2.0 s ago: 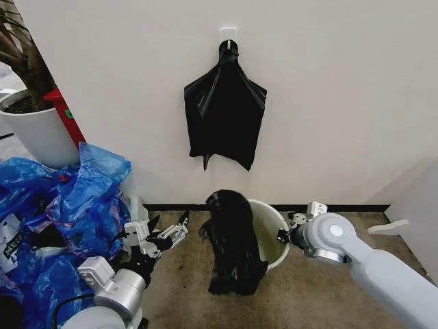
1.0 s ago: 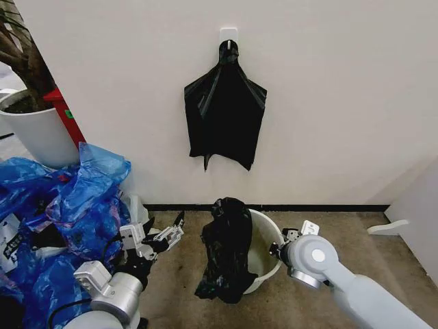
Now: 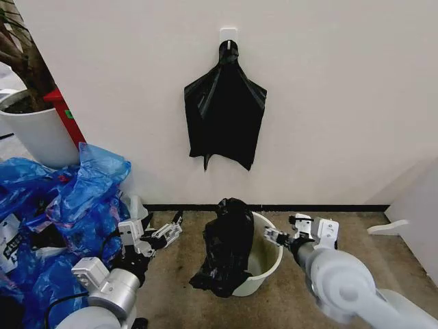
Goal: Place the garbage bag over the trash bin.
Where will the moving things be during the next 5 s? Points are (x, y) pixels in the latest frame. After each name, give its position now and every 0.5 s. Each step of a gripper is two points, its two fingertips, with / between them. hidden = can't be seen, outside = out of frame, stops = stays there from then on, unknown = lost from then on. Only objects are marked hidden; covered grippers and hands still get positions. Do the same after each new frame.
robot's left gripper: (151, 215)/(179, 210) (135, 218)/(164, 215) (139, 219)/(166, 217) (145, 219)/(172, 217) (154, 218)/(181, 218) (158, 220)/(185, 222) (164, 214)/(189, 217) (192, 221)/(217, 225) (197, 220)/(222, 225) (201, 224)/(224, 228) (204, 228)/(226, 232)
robot's right gripper: (291, 232)/(265, 226) (261, 224)/(235, 222) (253, 226)/(227, 226) (251, 233)/(229, 234) (262, 234)/(240, 236) (271, 231)/(247, 233) (264, 234)/(239, 235) (274, 234)/(249, 234) (276, 235)/(251, 234) (275, 233)/(249, 233) (275, 237)/(249, 236)

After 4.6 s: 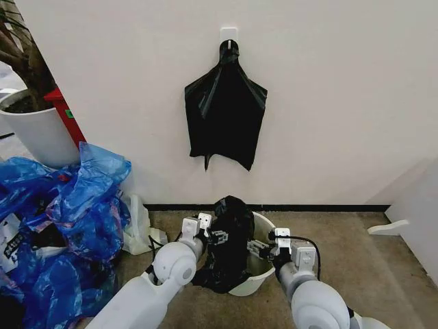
black garbage bag: (227, 246) (226, 247) (224, 248) (223, 250) (221, 248) (218, 241) (221, 238) (222, 235) (221, 231) (221, 229) (219, 228)
white trash bin: (245, 253) (246, 253) (245, 253) (244, 253) (241, 249) (237, 241) (241, 238) (242, 235) (237, 234) (231, 234) (230, 232)
robot's left gripper: (203, 225)/(225, 229) (205, 228)/(226, 233) (209, 232)/(222, 235) (213, 235)/(215, 235) (207, 230)/(208, 230) (206, 223)/(207, 223) (210, 217)/(211, 217) (211, 216)/(212, 216) (204, 214)/(205, 214) (197, 218)/(197, 218) (199, 211)/(200, 211)
robot's right gripper: (275, 234)/(250, 233) (274, 239)/(248, 238) (274, 236)/(248, 235) (276, 234)/(250, 233) (280, 219)/(253, 218) (256, 221)/(229, 224) (244, 224)/(226, 226) (242, 223)/(239, 223) (249, 222)/(249, 222) (261, 218)/(261, 218) (256, 223)/(243, 226)

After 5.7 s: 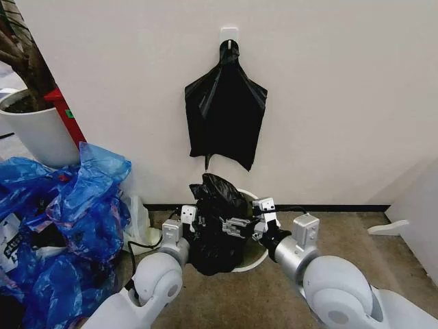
black garbage bag: (218, 226) (217, 228) (217, 231) (219, 230) (228, 227) (236, 226) (241, 229) (240, 227) (237, 221) (238, 214) (244, 214)
white trash bin: (230, 230) (231, 233) (231, 235) (231, 241) (234, 243) (239, 243) (243, 243) (242, 239) (238, 231) (237, 222) (241, 219)
robot's left gripper: (202, 210)/(203, 210) (203, 213)/(204, 213) (202, 213)/(202, 213) (199, 216)/(199, 216) (203, 216)/(203, 216) (206, 214)/(207, 214) (209, 214)/(209, 214) (209, 216)/(209, 216) (203, 212)/(204, 212) (200, 200)/(201, 200) (213, 202)/(213, 202)
robot's right gripper: (247, 201)/(219, 209) (242, 197)/(224, 201) (237, 200)/(230, 201) (245, 195)/(245, 195) (265, 195)/(265, 195) (278, 200)/(278, 200) (282, 212)/(281, 212) (280, 208)/(279, 208) (298, 195)/(283, 196) (291, 209)/(265, 199) (291, 222)/(266, 204)

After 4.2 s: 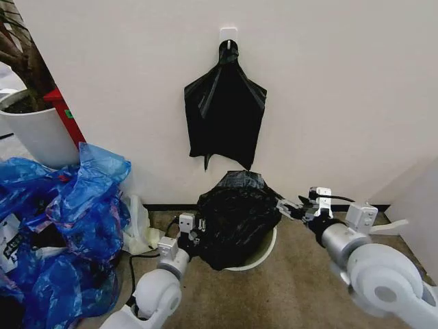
black garbage bag: (235, 219) (240, 211) (247, 216) (252, 215) (252, 214) (239, 211) (229, 210) (228, 211) (226, 212) (223, 215) (220, 212)
white trash bin: (236, 228) (238, 219) (243, 219) (246, 215) (247, 211) (238, 210) (229, 208) (228, 208) (226, 210) (223, 212) (220, 212)
robot's left gripper: (204, 209)/(204, 209) (205, 200)/(206, 200) (215, 203)/(216, 203) (220, 202)/(220, 202) (220, 199)/(221, 199) (200, 194)/(200, 194) (189, 196)/(189, 196) (189, 198)/(189, 198) (185, 199)/(185, 199) (185, 202)/(186, 202) (182, 198)/(182, 198)
robot's right gripper: (296, 196)/(274, 193) (289, 214)/(264, 201) (292, 222)/(269, 203) (294, 232)/(269, 214) (313, 249)/(287, 230) (315, 251)/(288, 234) (307, 246)/(280, 236) (302, 239)/(276, 231) (311, 223)/(282, 219) (294, 210)/(264, 213) (281, 197)/(251, 207)

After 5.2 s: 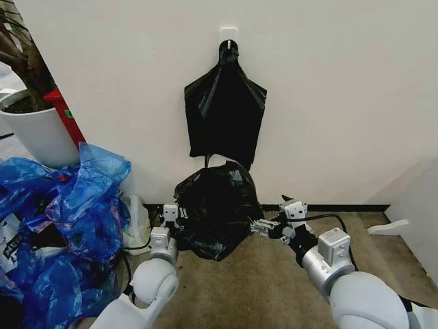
black garbage bag: (218, 210) (216, 214) (219, 216) (223, 219) (228, 222) (233, 228) (241, 231) (239, 230) (237, 228) (235, 225) (231, 218)
white trash bin: (219, 211) (218, 213) (221, 215) (224, 219) (228, 222) (234, 232) (240, 240) (239, 237) (239, 234) (236, 230) (232, 225)
robot's left gripper: (181, 198)/(181, 198) (179, 199)/(180, 199) (183, 199)/(184, 199) (188, 200)/(188, 200) (190, 199)/(190, 200) (203, 206)/(204, 206) (211, 209)/(211, 210) (210, 208)/(211, 208) (208, 207)/(208, 207) (200, 205)/(201, 205) (197, 204)/(197, 204)
robot's right gripper: (278, 196)/(248, 207) (267, 177)/(239, 199) (256, 190)/(235, 214) (258, 187)/(245, 202) (257, 189)/(254, 192) (269, 184)/(269, 184) (278, 193)/(278, 193) (276, 203)/(276, 203) (278, 206)/(278, 206) (278, 207)/(278, 207) (283, 196)/(280, 201)

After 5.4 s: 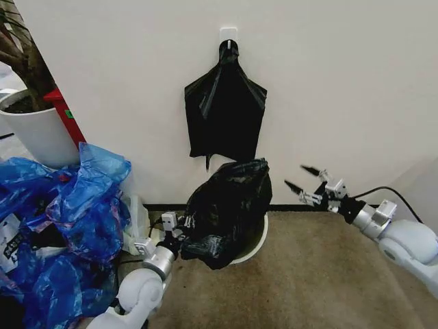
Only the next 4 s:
black garbage bag: (228, 213) (227, 212) (233, 210) (233, 208) (233, 206) (229, 205) (224, 208) (228, 213) (231, 218)
white trash bin: (228, 221) (227, 215) (229, 210) (228, 205) (227, 200) (224, 197) (222, 202) (225, 209) (229, 209)
robot's left gripper: (196, 206)/(196, 206) (191, 200)/(192, 200) (195, 196)/(196, 196) (202, 197)/(202, 197) (195, 190)/(195, 191) (184, 189)/(185, 190) (179, 196)/(180, 196) (189, 201)/(189, 200) (195, 203)/(195, 203)
robot's right gripper: (299, 169)/(287, 182) (295, 195)/(266, 192) (270, 222)/(243, 215) (282, 229)/(256, 216) (306, 229)/(282, 217) (292, 213)/(283, 211) (278, 206)/(278, 206) (277, 210)/(277, 210) (274, 219)/(274, 219)

